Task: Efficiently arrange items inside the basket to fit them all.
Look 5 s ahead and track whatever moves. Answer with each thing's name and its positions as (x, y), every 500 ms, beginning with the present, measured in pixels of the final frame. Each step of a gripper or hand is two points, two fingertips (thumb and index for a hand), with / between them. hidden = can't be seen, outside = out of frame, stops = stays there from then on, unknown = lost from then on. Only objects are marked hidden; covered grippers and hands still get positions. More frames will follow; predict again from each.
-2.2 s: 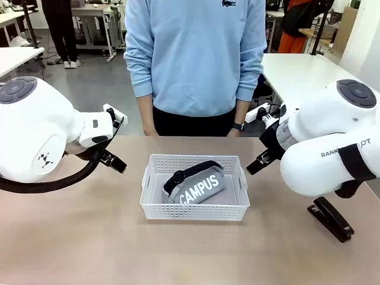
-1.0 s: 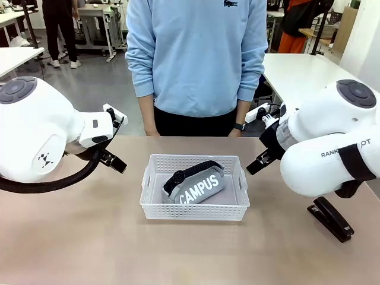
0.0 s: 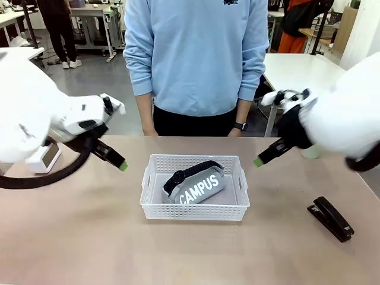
gray CAMPUS pencil case: (194, 185) (194, 185) (194, 185) (194, 185) (198, 170) (220, 177) (225, 182) stops
hand on the left: (159, 141)/(155, 150) (158, 140)/(154, 149) (165, 123)/(163, 132) (183, 137)/(167, 152) (198, 148)/(173, 162) (226, 162)/(214, 185) (231, 174)/(224, 200) (187, 154)/(182, 170) (151, 138)/(147, 147) (145, 138)/(142, 148) (145, 138)/(143, 147)
hand on the right: (227, 140)/(230, 150) (228, 140)/(232, 149) (226, 127)/(227, 134) (215, 137)/(220, 150) (204, 140)/(211, 151) (216, 146)/(226, 154) (219, 153)/(228, 163) (222, 146)/(227, 155) (220, 139)/(223, 148) (215, 139)/(219, 149) (216, 140)/(220, 149)
robot's left gripper: (124, 169)/(105, 157) (35, 132)/(30, 126) outside outside outside outside (6, 128)/outside (6, 132)/outside (20, 133)/outside (36, 144)/(14, 144) (42, 156)/(21, 157)
robot's right gripper: (275, 152)/(257, 163) (353, 127)/(345, 125) outside outside outside stops

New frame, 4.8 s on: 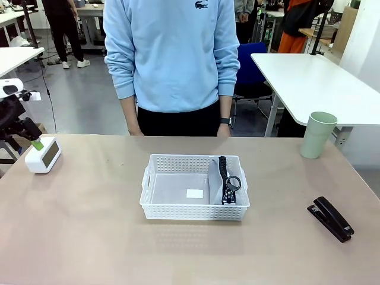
white digital clock: (43, 155) (43, 155) (43, 155) (43, 155) (43, 155) (45, 156) (44, 154) (30, 138) (23, 148) (16, 159) (65, 159)
hand on the left: (144, 138)/(141, 147) (147, 138)/(144, 147) (157, 138)/(153, 147) (164, 137)/(160, 147) (167, 137)/(163, 147) (170, 137)/(165, 147) (169, 137)/(164, 147) (167, 138)/(164, 147) stops
hand on the right: (216, 140)/(220, 149) (217, 140)/(220, 149) (223, 139)/(226, 148) (227, 139)/(230, 148) (230, 139)/(234, 149) stops
robot's left gripper: (39, 151)/(18, 152) (48, 159)/(27, 160) (53, 161)/(32, 161) (55, 161)/(33, 162) (48, 167)/(43, 167) (46, 167)/(42, 167) (50, 166)/(37, 166) (35, 153)/(26, 150) (12, 179)/(8, 175) (13, 179)/(10, 174) (63, 179)/(54, 173)

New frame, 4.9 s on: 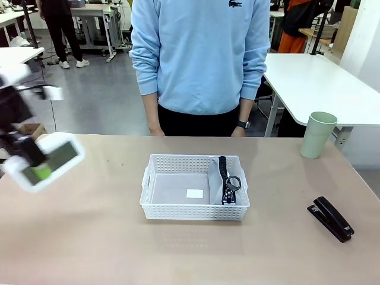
white digital clock: (44, 162) (151, 147) (182, 157) (183, 168) (183, 179) (183, 186) stops
hand on the left: (165, 138)/(161, 148) outside outside outside outside outside outside outside outside (166, 135)/(163, 143) (172, 141)/(173, 152)
hand on the right: (230, 140)/(233, 149) (231, 140)/(234, 149) (231, 140)/(234, 149) (231, 140)/(234, 149) (230, 140)/(234, 149) (230, 140)/(234, 149) (230, 140)/(233, 149) (230, 140)/(233, 149) (228, 139)/(231, 148) (219, 134)/(223, 142) (198, 133)/(199, 143)
robot's left gripper: (43, 180)/(35, 176) (151, 165)/(139, 157) (184, 173)/(173, 165) (188, 192)/(178, 183) (184, 201)/(175, 192) (186, 203)/(172, 189) (188, 202)/(172, 186) (191, 194)/(174, 179) (168, 145)/(156, 142) (38, 128)/(50, 143) outside

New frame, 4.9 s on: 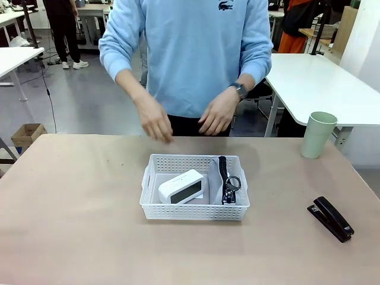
white digital clock: (182, 188) (182, 191) (181, 201) stops
hand on the left: (172, 132)/(172, 142) (171, 177)/(176, 191) (170, 186)/(173, 201) (156, 138)/(156, 146) (150, 127)/(148, 134) (147, 138)/(144, 148) (143, 137)/(140, 147) (147, 138)/(144, 147) (158, 138)/(154, 148) (166, 138)/(162, 147) (168, 138)/(164, 147)
hand on the right: (199, 122)/(200, 132) (192, 175)/(192, 189) (191, 186)/(195, 201) (204, 137)/(206, 145) (211, 126)/(213, 134) (214, 139)/(217, 149) (219, 140)/(222, 149) (218, 140)/(221, 149) (223, 140)/(227, 149) (231, 140)/(234, 150) (233, 140)/(237, 150)
robot's right gripper: outside outside outside outside outside (370, 166)/(346, 167) (365, 193)/(337, 200) (365, 193)/(335, 198) (358, 207)/(329, 208) (349, 222)/(320, 221) (347, 217)/(319, 217)

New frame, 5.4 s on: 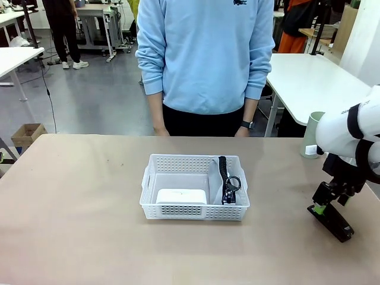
black stapler: (331, 219) (331, 219) (331, 219) (331, 219) (331, 219) (332, 218) (334, 218) (348, 212) (370, 203) (335, 177) (285, 147)
robot's right gripper: (341, 205)/(318, 212) (338, 206)/(318, 215) (335, 211)/(316, 220) (331, 213)/(313, 223) (324, 219)/(320, 221) (323, 217)/(321, 218) (326, 215)/(319, 219) (351, 204)/(342, 208) (370, 196)/(360, 200) (369, 195)/(359, 199) (313, 154)/(306, 160)

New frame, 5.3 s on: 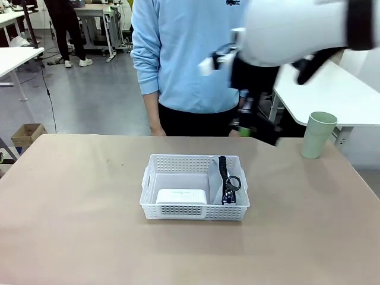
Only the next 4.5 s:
black stapler: (256, 128) (191, 143) (188, 150) (184, 170) (184, 177) (184, 179) (185, 182) stops
robot's right gripper: (254, 127)/(249, 135) (184, 142)/(182, 151) (181, 150)/(179, 159) (178, 168)/(175, 176) (179, 177)/(175, 184) (179, 179)/(175, 186) (181, 178)/(175, 191) (181, 175)/(174, 190) (181, 169)/(173, 187) (211, 138)/(201, 156)

